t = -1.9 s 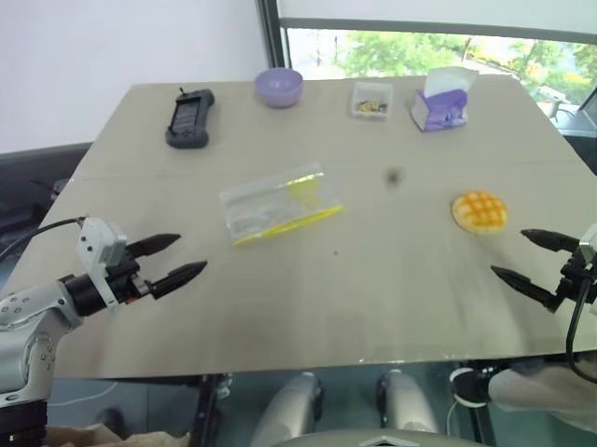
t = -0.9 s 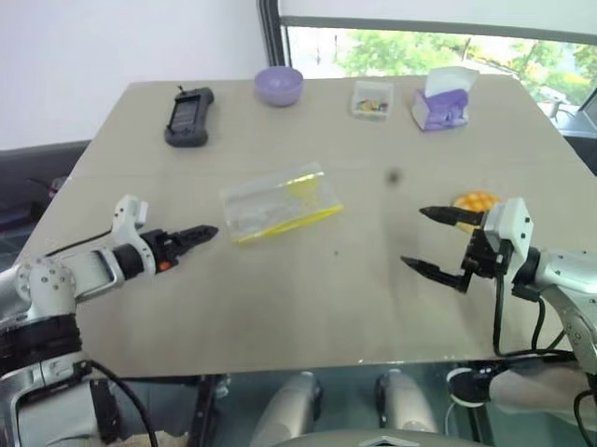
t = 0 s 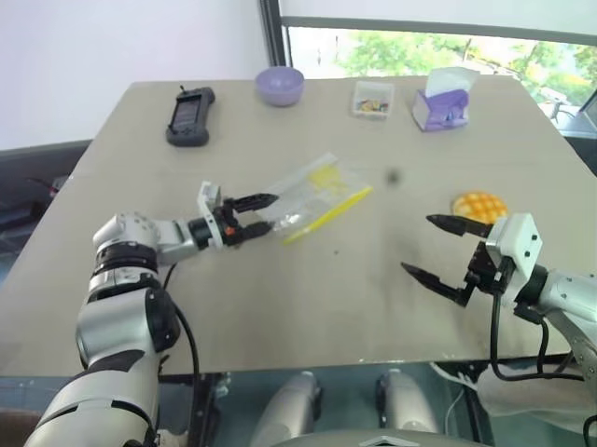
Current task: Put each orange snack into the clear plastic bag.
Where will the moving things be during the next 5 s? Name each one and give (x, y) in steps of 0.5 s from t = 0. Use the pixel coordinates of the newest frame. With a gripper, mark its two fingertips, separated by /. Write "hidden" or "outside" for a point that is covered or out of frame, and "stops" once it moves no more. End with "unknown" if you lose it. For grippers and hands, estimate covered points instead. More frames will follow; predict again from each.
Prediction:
clear plastic zip bag: (313, 197) (330, 193) (337, 193) (328, 173) (327, 167) (333, 168) (343, 172) (345, 175) (337, 174) stops
round orange bun: (480, 213) (483, 214) (483, 214) (483, 214) (480, 212) (471, 208) (466, 206) (463, 202) stops
left gripper: (274, 225)/(279, 197) (304, 222)/(315, 188) (321, 214)/(328, 199) (306, 170)/(309, 167) (304, 157)/(306, 154) (312, 160)/(315, 157) (305, 173)/(310, 173) (292, 180)/(306, 196) (330, 193)/(342, 210) (331, 195)/(344, 214) (332, 191)/(349, 212)
right gripper: (426, 217)/(400, 263) (426, 210)/(398, 257) (415, 199)/(387, 245) (389, 183)/(369, 222) (367, 150)/(349, 184) (363, 148)/(349, 177) (371, 147)/(370, 153) (376, 142)/(375, 146) (364, 148)/(362, 153) stops

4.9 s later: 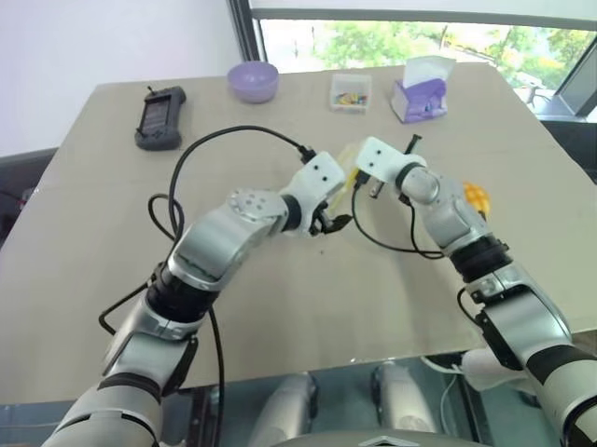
clear plastic zip bag: (337, 176) (348, 181) (354, 189) (356, 195) (358, 195) (361, 198) (363, 205) (363, 199) (363, 201) (366, 203) (368, 205)
left gripper: (334, 193)/(354, 217) (324, 183)/(332, 193) (317, 183)/(317, 185) (316, 191)/(316, 193) (320, 191)/(320, 193) (323, 193)/(323, 195) (325, 192)/(325, 194) (325, 192)/(325, 194) (325, 194)/(325, 196) (329, 199)/(329, 200) (331, 201)/(331, 202)
right gripper: (364, 146)/(362, 151) (374, 164)/(373, 168) (382, 180)/(380, 184) (374, 185)/(372, 190) (363, 167)/(351, 190) (362, 160)/(346, 193) (360, 165)/(348, 197) (360, 162)/(347, 196) (366, 163)/(353, 197) (385, 168)/(376, 201) (389, 170)/(376, 202)

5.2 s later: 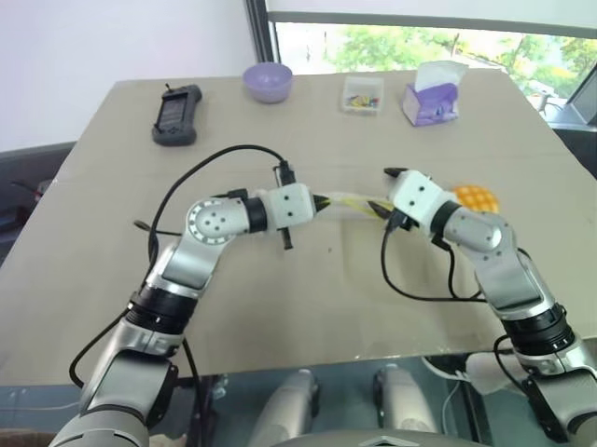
clear plastic zip bag: (368, 207) (364, 202) (364, 200) (364, 196) (368, 201) (365, 205) (358, 201) (357, 185) (356, 183) stops
round orange bun: (473, 205) (471, 205) (470, 205) (470, 205) (466, 203) (468, 204) (468, 205) (470, 205) (467, 204) (468, 197) (392, 179)
left gripper: (330, 200)/(330, 202) (325, 196)/(325, 197) (326, 193)/(326, 195) (343, 198)/(343, 201) (344, 216)/(344, 219) (339, 218)/(339, 221) (331, 208)/(331, 210) (316, 193)/(317, 195) (317, 188)/(318, 190) stops
right gripper: (383, 170)/(368, 201) (389, 182)/(384, 195) (379, 198)/(377, 203) (373, 192)/(371, 196) (372, 206)/(370, 210) (383, 206)/(366, 218) (384, 194)/(365, 221) (421, 168)/(395, 205) (479, 191)/(440, 211) (476, 193)/(457, 203) (402, 179)/(385, 190)

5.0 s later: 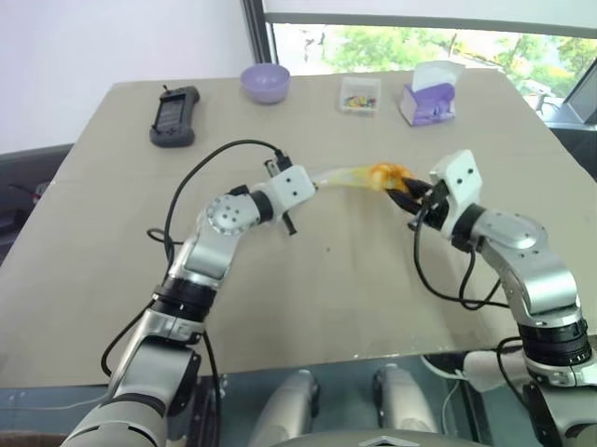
clear plastic zip bag: (356, 178) (354, 180) (350, 182) (347, 196) (346, 190) (330, 177) (326, 177) (326, 177) (331, 179) (334, 180) (340, 178)
round orange bun: (392, 179) (376, 181) (366, 179) (357, 194) (370, 196) (356, 194) (351, 193) (350, 192) (352, 191) (350, 190) (354, 186)
left gripper: (316, 185)/(317, 187) (329, 193)/(330, 195) (344, 203)/(345, 205) (347, 213)/(347, 216) (331, 191)/(333, 194) (323, 167)/(325, 170) (318, 166)/(320, 170) stops
right gripper: (402, 179)/(385, 190) (388, 181)/(374, 193) (379, 181)/(367, 192) (374, 186)/(361, 203) (388, 180)/(365, 206) (401, 181)/(379, 210) (374, 215)/(354, 240) (370, 216)/(365, 221) (376, 209)/(369, 217) (378, 202)/(369, 215) (386, 190)/(377, 205)

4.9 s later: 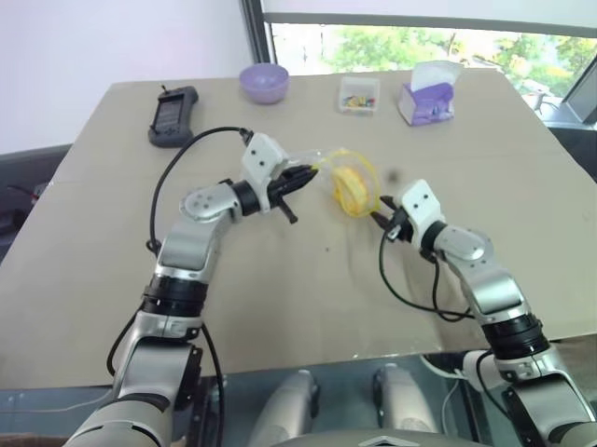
clear plastic zip bag: (336, 181) (357, 167) (379, 153) (382, 182) (375, 213) (369, 211) stops
round orange bun: (350, 189) (370, 172) (389, 155) (390, 179) (382, 210) stops
left gripper: (317, 167)/(319, 170) (326, 149)/(328, 153) (334, 131)/(336, 135) (340, 179)/(342, 182) (340, 217)/(340, 220) (338, 210)/(339, 212) (334, 204)/(334, 207) stops
right gripper: (380, 197)/(370, 212) (410, 164)/(404, 175) (440, 131)/(437, 139) (435, 182)/(434, 187) (436, 222)/(427, 240) (371, 182)/(361, 210) (333, 192)/(330, 207) (336, 193)/(334, 207) stops

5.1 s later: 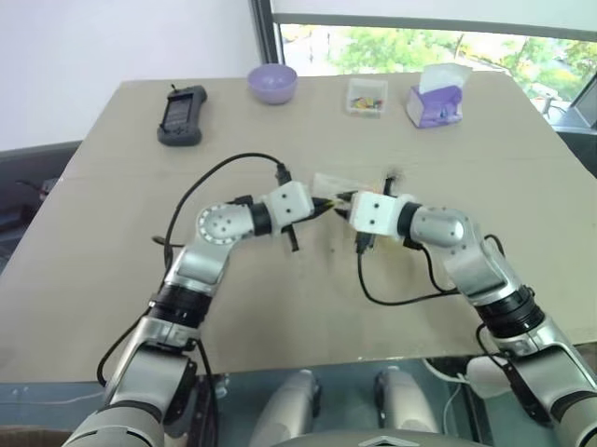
clear plastic zip bag: (368, 207) (368, 207) (369, 205) (366, 202) (358, 197) (350, 191) stops
round orange bun: (380, 210) (380, 210) (378, 209) (373, 207) (365, 201) (361, 196) stops
left gripper: (335, 202)/(335, 205) (335, 202)/(335, 205) (335, 198)/(335, 201) (331, 197)/(332, 199) (326, 193)/(327, 196) (321, 184)/(322, 188) stops
right gripper: (336, 196)/(334, 209) (334, 186)/(330, 213) (333, 196)/(333, 203) (345, 203)/(344, 206) (370, 205)/(369, 209) (389, 202)/(386, 210) (371, 192)/(365, 210) (362, 195)/(360, 199) (368, 191)/(358, 212) (365, 196)/(360, 207) (364, 198)/(361, 205)

